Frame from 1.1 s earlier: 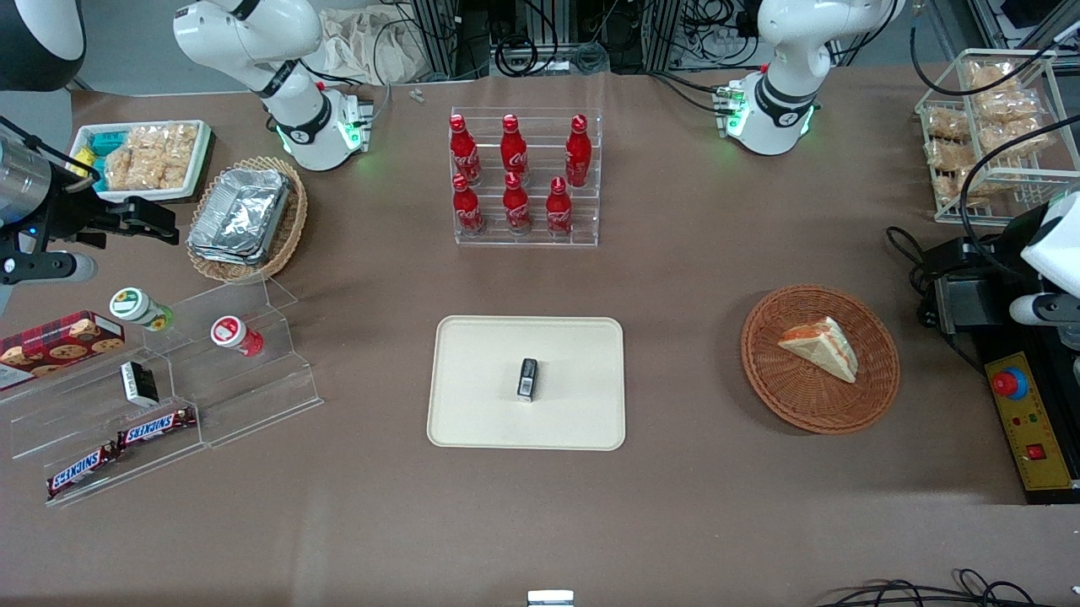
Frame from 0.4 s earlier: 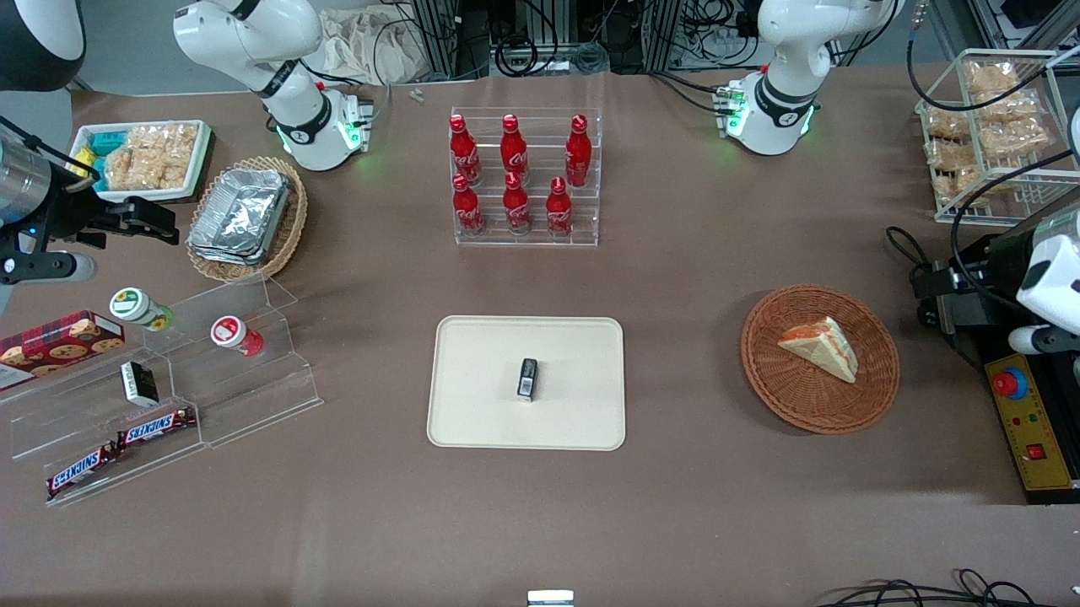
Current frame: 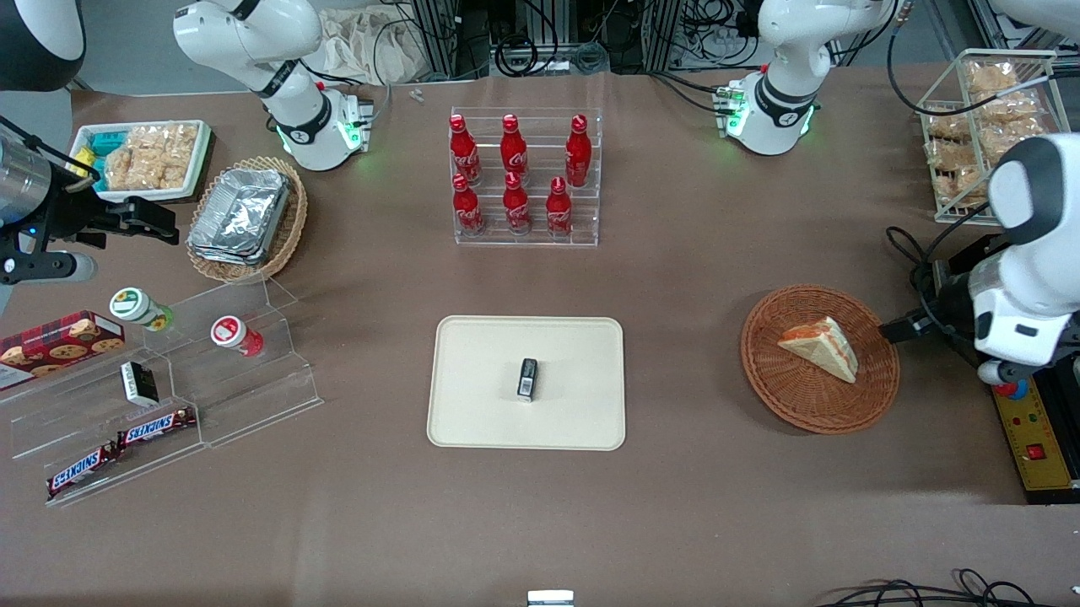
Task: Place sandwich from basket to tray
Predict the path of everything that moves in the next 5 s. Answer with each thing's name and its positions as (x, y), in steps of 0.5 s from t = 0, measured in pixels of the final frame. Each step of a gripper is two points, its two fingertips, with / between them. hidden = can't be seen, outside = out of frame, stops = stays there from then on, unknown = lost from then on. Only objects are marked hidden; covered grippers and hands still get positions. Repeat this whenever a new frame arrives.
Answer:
triangular sandwich: (820, 349) (820, 349) (820, 349) (820, 349) (820, 348) (836, 347) (863, 347) (812, 345) (730, 342) hidden hidden
gripper: (888, 341)/(933, 316) (854, 359)/(884, 326) (834, 361)/(862, 329) (820, 358)/(847, 327) (815, 354)/(832, 335) (819, 357)/(829, 347) (860, 355)/(867, 348) (845, 334)/(855, 327) (719, 342)/(731, 340) (635, 371)/(645, 371) (603, 370)/(613, 370)

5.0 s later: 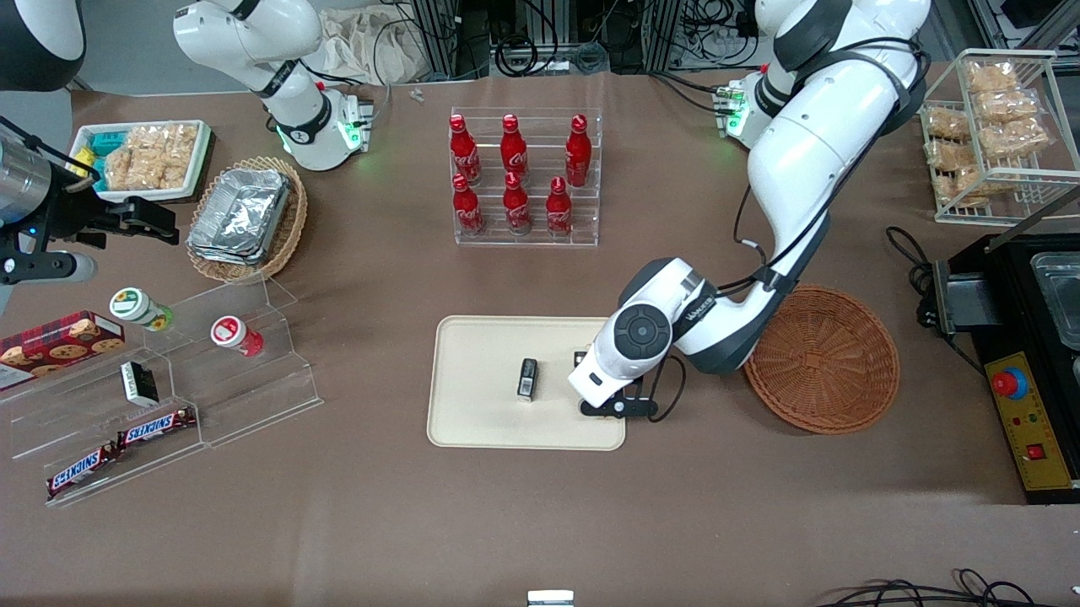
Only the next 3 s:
gripper: (600, 371)/(610, 371) (588, 377)/(611, 376) (605, 393)/(653, 388) (703, 365)/(758, 352) (734, 322)/(791, 306) (774, 318)/(832, 299) (845, 308)/(904, 292)

